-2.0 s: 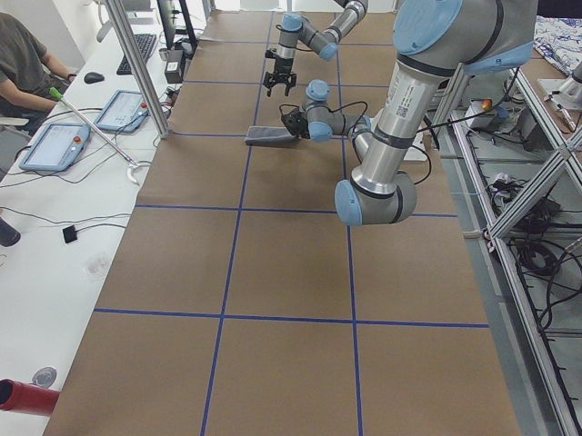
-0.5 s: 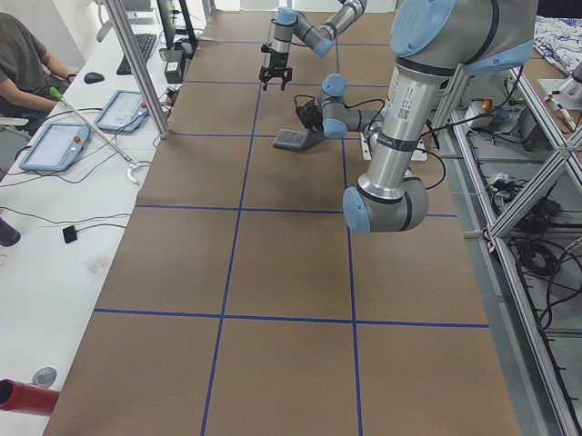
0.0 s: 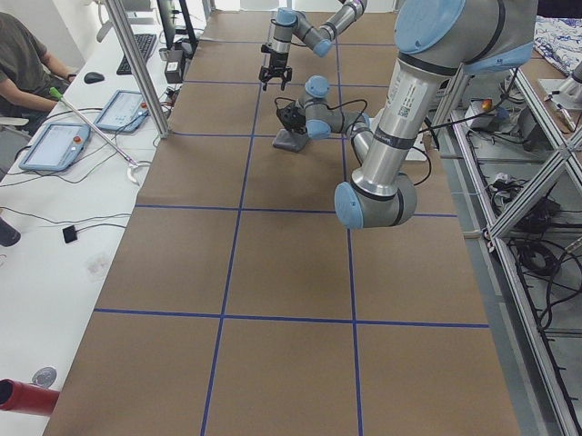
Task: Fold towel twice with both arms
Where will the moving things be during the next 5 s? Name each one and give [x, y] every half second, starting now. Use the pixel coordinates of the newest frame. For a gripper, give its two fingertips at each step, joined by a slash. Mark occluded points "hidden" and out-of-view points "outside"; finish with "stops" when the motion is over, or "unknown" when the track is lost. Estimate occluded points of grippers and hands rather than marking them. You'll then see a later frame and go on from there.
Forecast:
robot's left gripper: [287, 130]/[287, 130] [269, 132]/[268, 132] [258, 129]/[249, 114] [254, 128]/[243, 110] [254, 137]/[242, 120] [255, 142]/[242, 124] stops
robot's right gripper: [266, 90]/[282, 90] [266, 91]/[283, 90] [267, 93]/[283, 92] [264, 97]/[281, 96] [262, 110]/[278, 111] [272, 120]/[280, 117] [274, 126]/[277, 120] [276, 130]/[276, 126] [275, 131]/[274, 125] [271, 129]/[272, 125] [270, 129]/[271, 126]

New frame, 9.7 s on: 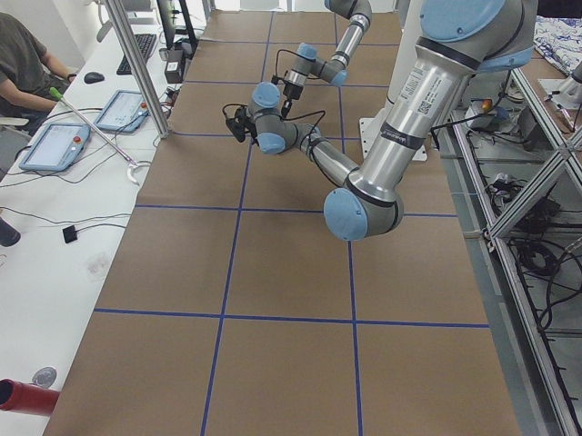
robot's right gripper: [280, 125]/[280, 124] [281, 123]/[281, 123] [283, 121]/[283, 121] [288, 119]/[288, 119] [292, 119]/[293, 117] [298, 123]/[302, 122] [296, 124]/[299, 123] [293, 124]/[297, 123] stops

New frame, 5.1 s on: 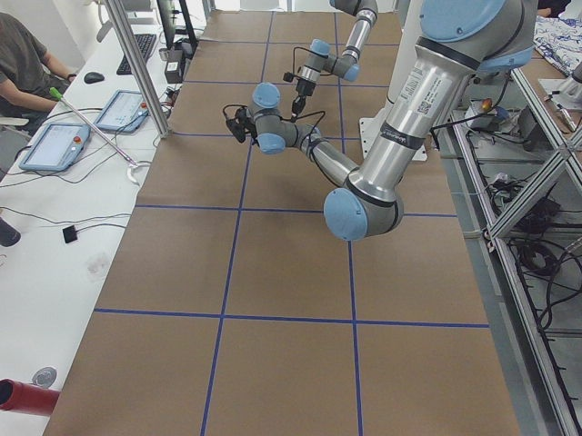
robot's left gripper: [254, 143]/[241, 126] [254, 142]/[241, 125] [254, 142]/[241, 125] [254, 141]/[241, 125] [254, 141]/[241, 124] [253, 139]/[240, 122] [241, 137]/[227, 117] [237, 175]/[231, 150] [232, 239]/[239, 213] [245, 286]/[254, 258] [261, 313]/[269, 282]
robot's right gripper: [292, 121]/[292, 121] [286, 115]/[287, 115] [292, 118]/[292, 118] [293, 119]/[293, 119] [293, 119]/[294, 119] [288, 110]/[292, 109] [268, 78]/[275, 77] [261, 49]/[264, 44] [265, 26]/[264, 18] [274, 14]/[272, 6] [280, 10]/[278, 2]

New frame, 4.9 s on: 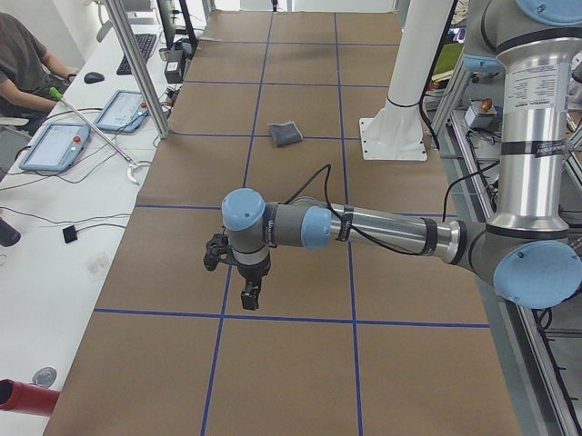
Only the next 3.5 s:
robot's left gripper: [255, 306]/[264, 276] [271, 318]/[277, 285] [271, 316]/[277, 284] stops
robot's right gripper: [278, 11]/[277, 3] [284, 8]/outside [287, 8]/[286, 0] stops

